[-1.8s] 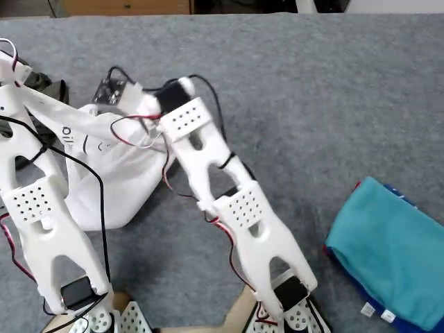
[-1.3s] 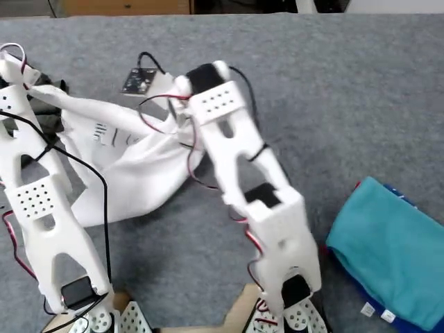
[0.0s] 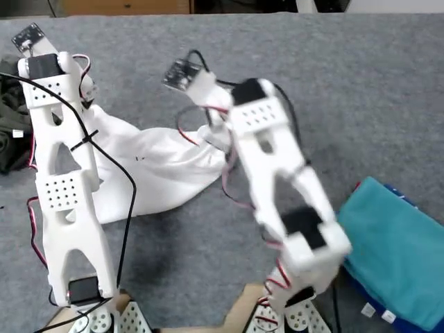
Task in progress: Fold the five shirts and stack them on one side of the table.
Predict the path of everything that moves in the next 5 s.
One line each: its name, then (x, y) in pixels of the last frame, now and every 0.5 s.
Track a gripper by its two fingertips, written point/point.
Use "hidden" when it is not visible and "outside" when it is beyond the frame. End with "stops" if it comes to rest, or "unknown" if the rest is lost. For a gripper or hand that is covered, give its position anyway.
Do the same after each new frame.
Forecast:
white printed T-shirt: (137, 165) (139, 166) (139, 166) (149, 164) (164, 163) (175, 167) (177, 171) (170, 175) (155, 180) (157, 179) (166, 171)
left gripper: (91, 105)/(86, 108) (101, 114)/(96, 116) (100, 112)/(95, 114) (100, 112)/(95, 114) (101, 112)/(96, 114) (96, 102)/(92, 104) (89, 124)/(70, 128) (82, 172)/(62, 175) (56, 198)/(41, 202) (62, 206)/(57, 208) (74, 194)/(69, 196)
right gripper: (223, 133)/(212, 146) (191, 125)/(179, 137) (198, 143)/(194, 146) (238, 142)/(234, 145) (273, 152)/(269, 156) (287, 194)/(283, 198) (288, 184)/(280, 198) (253, 147)/(241, 160) (214, 139)/(201, 147) (212, 143)/(207, 147) (239, 99)/(234, 103)

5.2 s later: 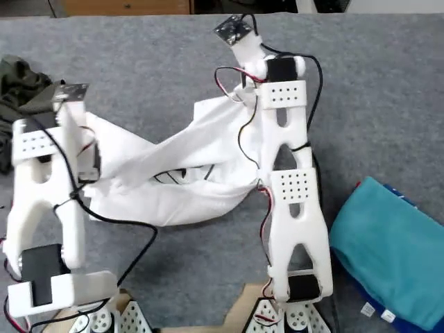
white printed T-shirt: (176, 164) (176, 166) (165, 173) (159, 176) (164, 173) (167, 172) (167, 173) (167, 175) stops
left gripper: (91, 184)/(86, 185) (101, 176)/(96, 178) (82, 181)/(77, 183) (75, 183)/(70, 186) (77, 180)/(66, 183) (94, 189)/(77, 191) (104, 209)/(88, 212) (101, 218)/(94, 220) stops
right gripper: (248, 89)/(243, 92) (233, 105)/(228, 109) (216, 132)/(204, 141) (209, 157)/(201, 163) (237, 132)/(227, 139) (240, 114)/(227, 123) (238, 129)/(225, 137) (241, 152)/(234, 156) (243, 149)/(234, 153) (245, 140)/(233, 146) (246, 134)/(231, 140)

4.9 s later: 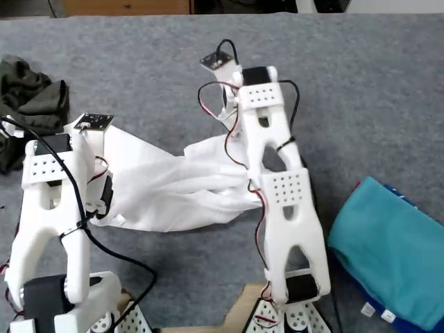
white printed T-shirt: (168, 178) (168, 178) (169, 177) (179, 161) (202, 123) (223, 147) (231, 188) (255, 177) (244, 182) (212, 165) (183, 146)
left gripper: (99, 219)/(94, 221) (99, 219)/(94, 221) (98, 215)/(93, 216) (90, 183)/(85, 184) (60, 111)/(53, 114) (12, 65)/(3, 69) outside (0, 184)/(0, 190) (2, 179)/(0, 184) (13, 136)/(7, 140) (44, 89)/(37, 92)
right gripper: (246, 133)/(231, 139) (243, 138)/(231, 143) (240, 130)/(235, 133) (256, 77)/(251, 80) (336, 23)/(328, 27) (420, 65)/(408, 68) (443, 77)/(436, 78) (443, 60)/(443, 61) (437, 55)/(433, 55) (397, 0)/(385, 1) (294, 6)/(286, 9)

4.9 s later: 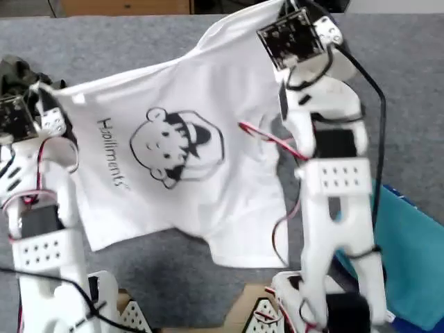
white printed T-shirt: (183, 144) (184, 153) (185, 162) (187, 177) (189, 187) stops
left gripper: (42, 87)/(35, 90) (52, 96)/(45, 99) (62, 105)/(56, 109) (83, 147)/(77, 149) (91, 181)/(85, 183) (85, 189)/(79, 191) (89, 204)/(83, 206) (87, 204)/(77, 207) (90, 189)/(74, 195) (104, 170)/(87, 176) (94, 161)/(81, 168)
right gripper: (294, 0)/(287, 3) (291, 29)/(284, 33) (288, 59)/(282, 63) (287, 113)/(281, 117) (284, 182)/(279, 187) (280, 218)/(276, 223) (279, 229)/(275, 234) (280, 236)/(275, 246) (280, 220)/(274, 236) (276, 174)/(268, 187) (273, 139)/(264, 148)

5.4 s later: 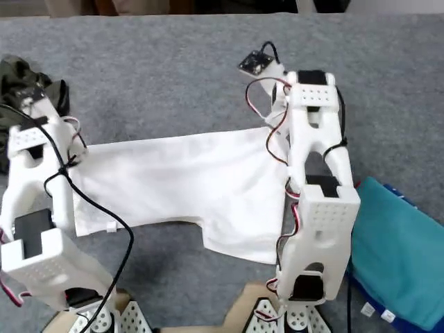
left gripper: (82, 157)/(75, 161) (83, 155)/(69, 162) (110, 212)/(95, 217) (109, 233)/(100, 236) (101, 224)/(92, 227) (84, 209)/(75, 213) (83, 222)/(76, 225) stops
right gripper: (282, 133)/(275, 137) (296, 126)/(285, 137) (273, 174)/(263, 187) (269, 220)/(263, 231) (280, 214)/(275, 221) (276, 218)/(270, 231) (252, 255)/(249, 271) (238, 253)/(235, 268) (229, 246)/(225, 261) (219, 240)/(216, 253) (223, 244)/(221, 249)

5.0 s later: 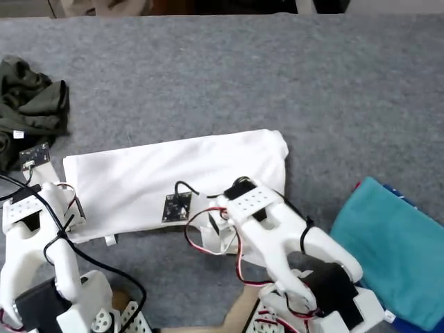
white printed T-shirt: (183, 189) (181, 187) (175, 183) stops
left gripper: (83, 222)/(76, 225) (83, 222)/(76, 225) (83, 222)/(76, 225) (83, 222)/(76, 225) (84, 222)/(76, 225) (84, 222)/(76, 225) (69, 198)/(59, 203) (83, 169)/(72, 174) (85, 174)/(75, 179) (67, 166)/(57, 171) (68, 191)/(57, 198)
right gripper: (223, 244)/(221, 249) (232, 218)/(230, 223) (229, 193)/(226, 197) (227, 179)/(225, 186) (228, 178)/(226, 189) (223, 180)/(220, 193) (219, 172)/(216, 184) (251, 144)/(243, 155) (264, 146)/(257, 153) (271, 133)/(262, 140) (328, 112)/(317, 121)

